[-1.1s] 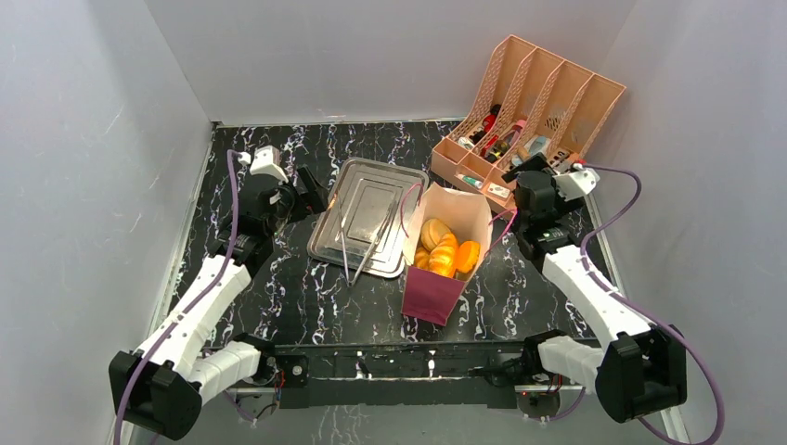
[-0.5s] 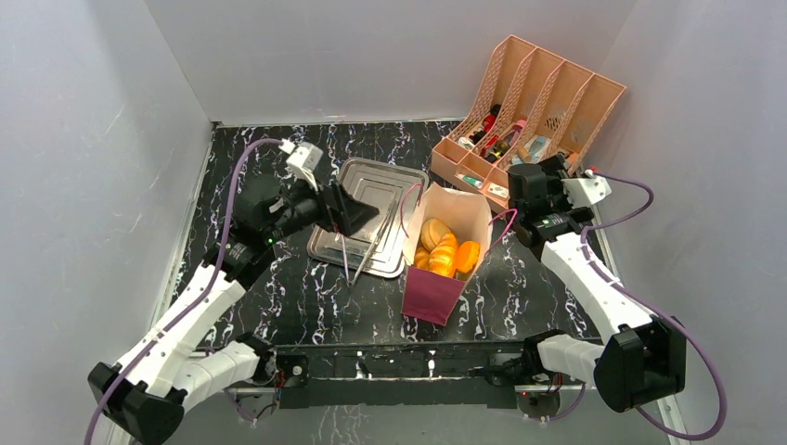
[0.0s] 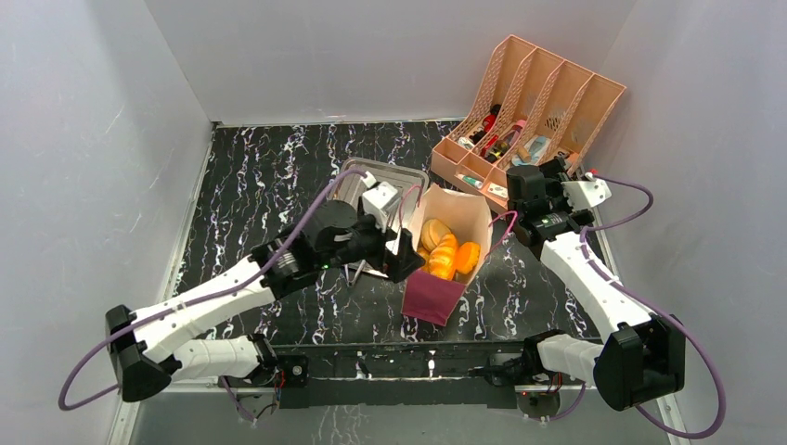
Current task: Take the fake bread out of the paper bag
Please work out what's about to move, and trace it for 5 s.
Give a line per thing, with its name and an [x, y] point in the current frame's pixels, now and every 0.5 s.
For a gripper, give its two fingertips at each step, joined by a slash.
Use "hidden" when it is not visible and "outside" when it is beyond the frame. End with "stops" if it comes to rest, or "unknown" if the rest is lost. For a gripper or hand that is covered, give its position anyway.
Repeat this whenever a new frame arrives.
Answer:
magenta paper bag: [444, 254] [445, 254] [445, 255] [446, 253] [444, 231] [401, 180] [345, 148] [313, 149] [295, 167] [289, 174] [289, 177]
fake croissant: [443, 257] [445, 257] [445, 257] [442, 257] [433, 238] [388, 183] [332, 148] [304, 149] [290, 168] [284, 175] [285, 178]
orange oval fake bread: [467, 256] [468, 257] [467, 257] [465, 259] [455, 246] [411, 194] [350, 160] [320, 160] [307, 176] [303, 184] [303, 187]
tan round fake bread: [435, 235] [437, 235] [439, 235] [443, 233] [443, 204] [394, 139] [330, 112] [301, 120] [289, 141] [285, 149] [285, 153]
robot's left gripper: [398, 236]/[424, 260] [399, 220]/[434, 240] [416, 227]/[438, 240] [428, 227]/[428, 227] [425, 191]/[425, 191] [348, 120]/[348, 120] [281, 91]/[281, 91] [254, 111]/[254, 111] [254, 129]/[254, 129] [253, 138]/[253, 138] [251, 144]/[251, 144]
robot's right gripper: [548, 173]/[565, 207] [550, 172]/[567, 207] [548, 175]/[566, 209] [549, 180]/[567, 211] [553, 179]/[571, 211] [517, 181]/[537, 201] [416, 209]/[444, 216] [363, 234]/[395, 234] [342, 251]/[375, 247] [338, 252]/[368, 248] [349, 253]/[364, 250]

